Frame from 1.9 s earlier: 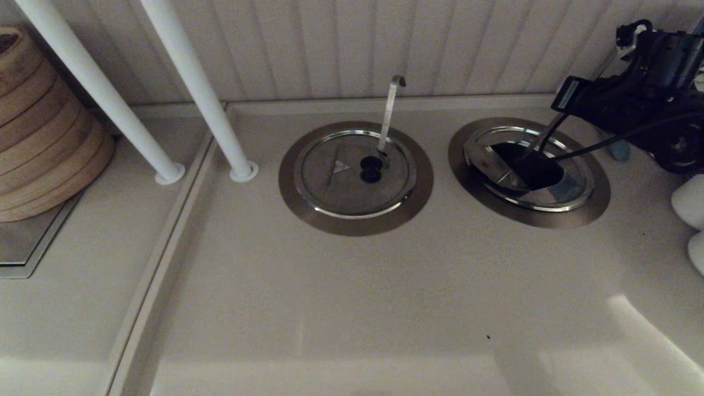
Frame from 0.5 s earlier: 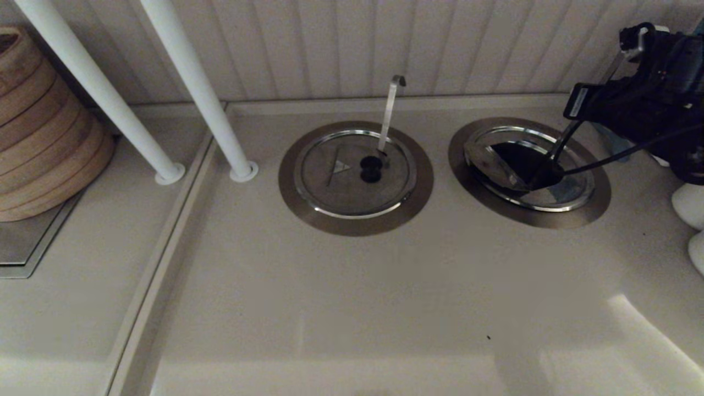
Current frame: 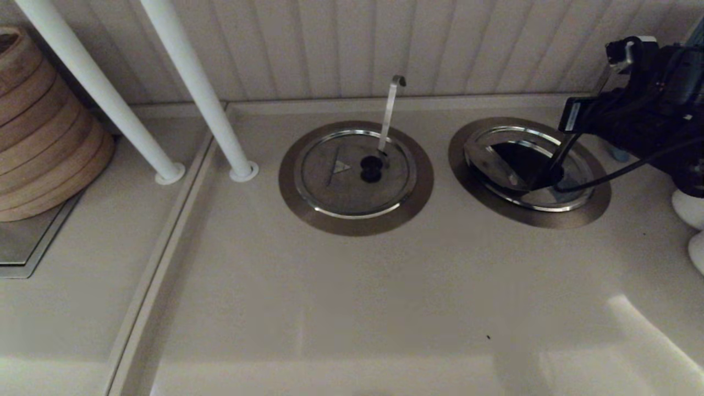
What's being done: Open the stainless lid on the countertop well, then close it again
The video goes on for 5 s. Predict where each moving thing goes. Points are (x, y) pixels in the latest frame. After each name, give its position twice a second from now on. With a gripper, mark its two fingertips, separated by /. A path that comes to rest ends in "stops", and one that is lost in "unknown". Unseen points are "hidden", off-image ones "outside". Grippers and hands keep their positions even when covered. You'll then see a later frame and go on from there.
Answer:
steel ladle with hooked handle: (579, 123) (570, 121) (562, 118) (573, 118) (571, 123) (564, 120) (569, 117) (563, 119) stops
robot's right gripper: (572, 101)/(573, 101) (557, 100)/(558, 100) (559, 101)/(560, 101) (572, 100)/(573, 100) (573, 100)/(574, 100) (549, 101)/(551, 101) (573, 91)/(575, 91) (559, 97)/(561, 97) (552, 97)/(553, 97) (565, 95)/(566, 95) (562, 103)/(563, 103)

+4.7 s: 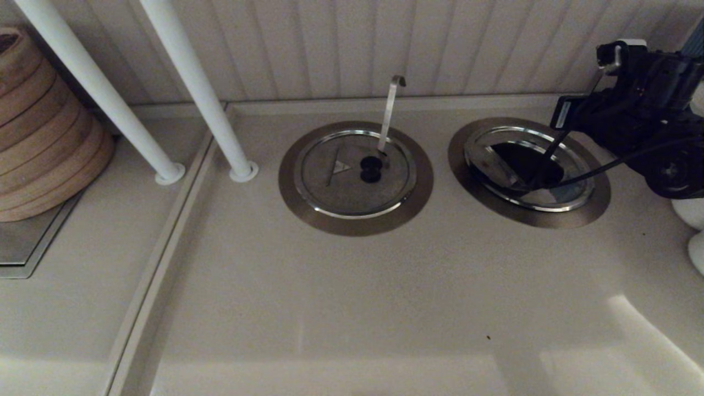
steel ladle with hooked handle: (569, 120) (558, 123) (556, 124) (565, 121) (575, 123) (566, 121) (555, 117) (568, 118) (584, 120) (568, 117) (564, 108)
robot's right gripper: (567, 98)/(568, 98) (553, 105)/(555, 105) (544, 103)/(545, 103) (563, 99)/(564, 99) (568, 99)/(569, 99) (552, 103)/(553, 102) (546, 97)/(548, 97) (568, 96)/(569, 96) (578, 93)/(579, 93) (557, 96)/(558, 96) (563, 87)/(565, 87)

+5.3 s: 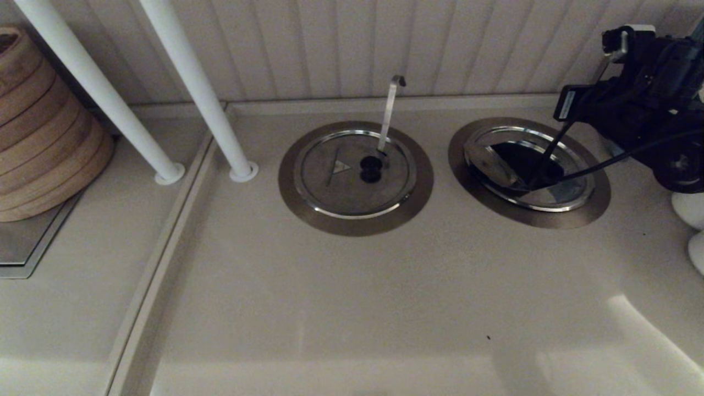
steel ladle with hooked handle: (573, 111) (577, 116) (553, 118) (549, 118) (546, 119) (545, 122) (548, 122) (550, 121) (551, 119) stops
robot's right gripper: (572, 88)/(574, 88) (572, 88)/(573, 88) (545, 97)/(546, 97) (550, 98)/(551, 98) (548, 101)/(549, 101) (543, 111)/(544, 111) (544, 119)/(545, 119) (545, 118)/(546, 118) (541, 121)/(542, 121) (530, 118)/(559, 120) (526, 115)/(568, 118)

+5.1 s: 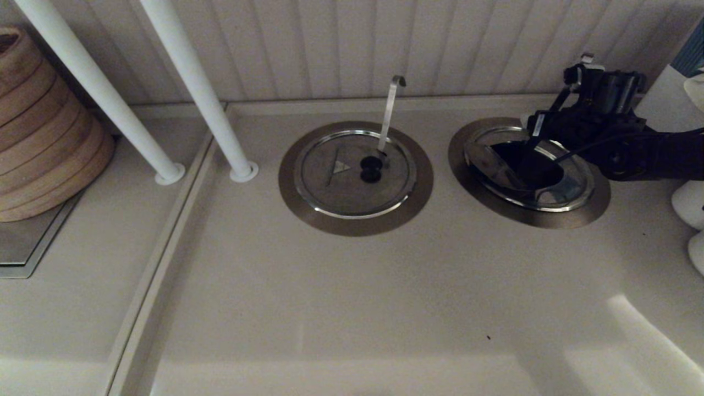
robot's right gripper: (527, 115)/(570, 118) (533, 116)/(582, 118) (542, 114)/(593, 117) (549, 114)/(603, 116) (552, 113)/(606, 115) (545, 108)/(599, 111) (535, 99)/(588, 107) (529, 102)/(586, 104) (497, 152)/(556, 134) (480, 169)/(536, 148) (473, 179)/(526, 157)

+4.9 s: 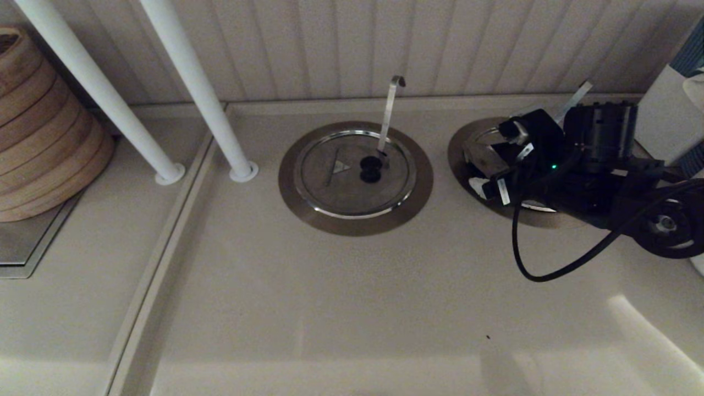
hinged stainless lid flap with black knob: (494, 167) (495, 164) (499, 158) (510, 152) (529, 147) (533, 153) (538, 159) (541, 164) stops
robot's right gripper: (473, 178)/(527, 156) (484, 165)/(540, 146) (495, 154)/(553, 136) (513, 137)/(574, 121) (546, 116)/(614, 101) (575, 104)/(646, 92) (573, 101)/(641, 96) (608, 116)/(638, 116) (679, 176)/(680, 176) outside outside

